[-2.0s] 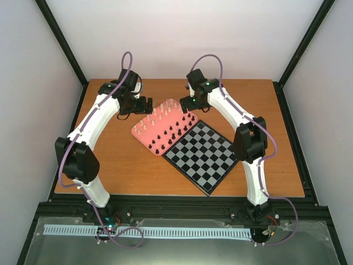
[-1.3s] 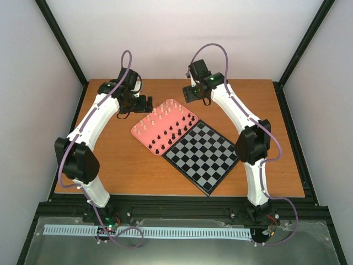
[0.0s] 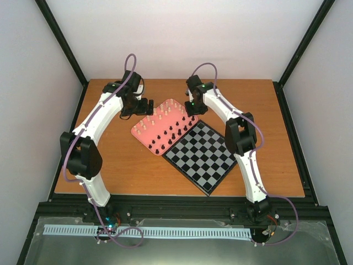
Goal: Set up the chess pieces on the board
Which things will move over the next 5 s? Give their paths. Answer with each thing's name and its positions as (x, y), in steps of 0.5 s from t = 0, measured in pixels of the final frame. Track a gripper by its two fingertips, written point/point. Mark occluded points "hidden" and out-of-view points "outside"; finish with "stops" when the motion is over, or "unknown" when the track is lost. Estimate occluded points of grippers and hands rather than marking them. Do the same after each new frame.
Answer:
black rook: (193, 119) (193, 119) (193, 119) (193, 119) hidden hidden hidden hidden hidden hidden (238, 151)
robot's right gripper: (189, 115)/(195, 114) (190, 118)/(195, 117) (190, 120)/(195, 119) (192, 119)/(193, 119) (192, 117)/(193, 116) (223, 124)/(224, 124) (238, 146)/(239, 146) (237, 148)/(238, 148) stops

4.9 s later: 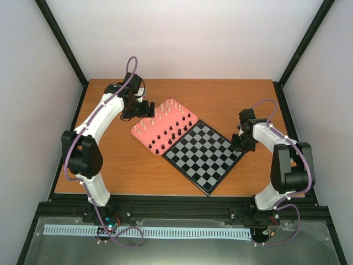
robot's right gripper: (237, 150)/(238, 151) (237, 152)/(238, 153) (231, 153)/(242, 155) (225, 126)/(237, 128) (192, 116)/(201, 116) (186, 120)/(193, 119) (187, 123)/(193, 122) (189, 122)/(189, 122) (190, 115)/(190, 115) (212, 134)/(213, 134) (230, 153)/(231, 153)

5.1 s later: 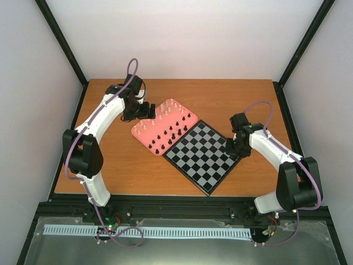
robot's right gripper: (232, 153)/(233, 154) (233, 153)/(234, 153) (234, 153)/(235, 153) (232, 154)/(236, 155) (227, 142)/(237, 144) (198, 116)/(206, 117) (187, 111)/(193, 112) (185, 112)/(190, 112) (186, 116)/(188, 116) (188, 115)/(189, 115) (203, 116)/(204, 116)

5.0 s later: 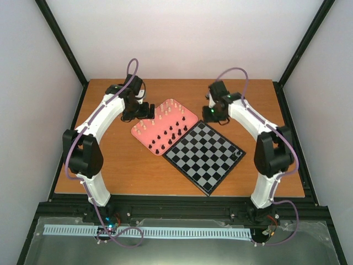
robot's right gripper: (206, 119)/(207, 119) (228, 141)/(230, 141) (231, 146)/(232, 146) (231, 146)/(232, 146) (231, 146)/(233, 146) (229, 145)/(235, 146) (208, 115)/(216, 116) (184, 111)/(190, 112) (179, 118)/(184, 118) (182, 119)/(184, 119) (184, 119)/(184, 119)

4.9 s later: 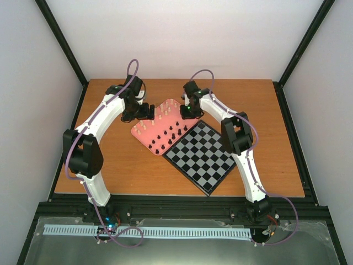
black pawn: (184, 118) hidden hidden hidden (228, 152) (228, 152) (228, 152) (228, 152) (228, 152) hidden hidden
robot's right gripper: (183, 119)/(184, 119) (201, 120)/(202, 120) (223, 145)/(224, 145) (227, 153)/(228, 153) (227, 152)/(228, 152) (227, 152)/(229, 152) (225, 152)/(230, 152) (220, 137)/(228, 138) (185, 117)/(192, 117) (174, 120)/(180, 119) (176, 124)/(181, 123)

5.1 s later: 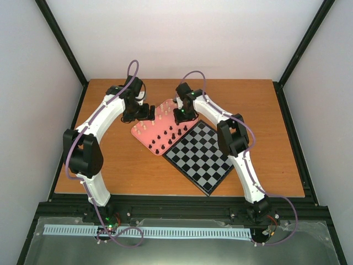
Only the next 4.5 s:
black pawn: (177, 124) (177, 123) (178, 123) hidden hidden hidden hidden (223, 156) stops
robot's right gripper: (175, 123)/(180, 122) (176, 123)/(179, 122) (177, 122)/(178, 122) (188, 108)/(189, 108) (214, 140)/(216, 140) (220, 156)/(221, 155) (223, 155)/(225, 155) (223, 155)/(225, 155) (222, 156)/(226, 156) (214, 143)/(223, 144)

